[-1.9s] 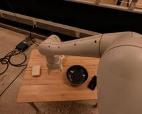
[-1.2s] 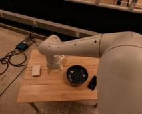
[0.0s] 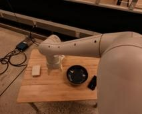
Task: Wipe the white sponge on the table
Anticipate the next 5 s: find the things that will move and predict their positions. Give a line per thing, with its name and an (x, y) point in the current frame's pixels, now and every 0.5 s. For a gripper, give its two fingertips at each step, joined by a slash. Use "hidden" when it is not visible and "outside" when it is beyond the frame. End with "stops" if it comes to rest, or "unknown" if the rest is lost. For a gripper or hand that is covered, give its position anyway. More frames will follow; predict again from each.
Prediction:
robot's right gripper: (49, 76)/(63, 74) (49, 76)/(63, 74) (49, 76)/(63, 74) (49, 75)/(63, 74) (49, 75)/(63, 74) (49, 75)/(63, 74) (49, 75)/(63, 74) (49, 75)/(63, 74) (49, 75)/(63, 74) (44, 77)/(57, 73) (40, 78)/(51, 72)

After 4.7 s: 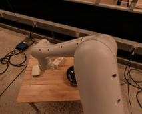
white sponge: (36, 71) (36, 71) (36, 71) (36, 71) (36, 71) (36, 71) (37, 71) (39, 72) (40, 72) hidden hidden
robot's right gripper: (42, 77)/(54, 73) (38, 78)/(49, 71) (34, 80)/(43, 71) (33, 80)/(40, 70) (32, 78)/(38, 69) (33, 77)/(36, 70) (35, 75)/(35, 74) (37, 75)/(37, 74) (40, 75)/(40, 74) (41, 73)/(41, 73) (38, 72)/(39, 72)

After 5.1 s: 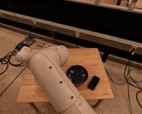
white sponge: hidden (34, 72) (36, 73) (43, 73) hidden hidden hidden hidden hidden hidden (44, 75)
robot's right gripper: (37, 73)/(37, 72) (31, 76)/(32, 75) (35, 79)/(35, 78) (45, 77)/(46, 76) (49, 73)/(50, 73) (46, 71)/(47, 70) (40, 70)/(41, 70) (34, 72)/(35, 72) (32, 76)/(33, 76) (35, 80)/(36, 79) (43, 80)/(44, 80)

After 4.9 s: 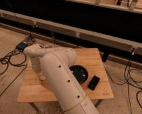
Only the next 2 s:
white sponge: (43, 76) (48, 74) hidden hidden hidden
robot's right gripper: (41, 80)/(42, 80) (48, 77)/(49, 77) (49, 74)/(50, 73) (44, 72)/(45, 72) (40, 74)/(43, 73)

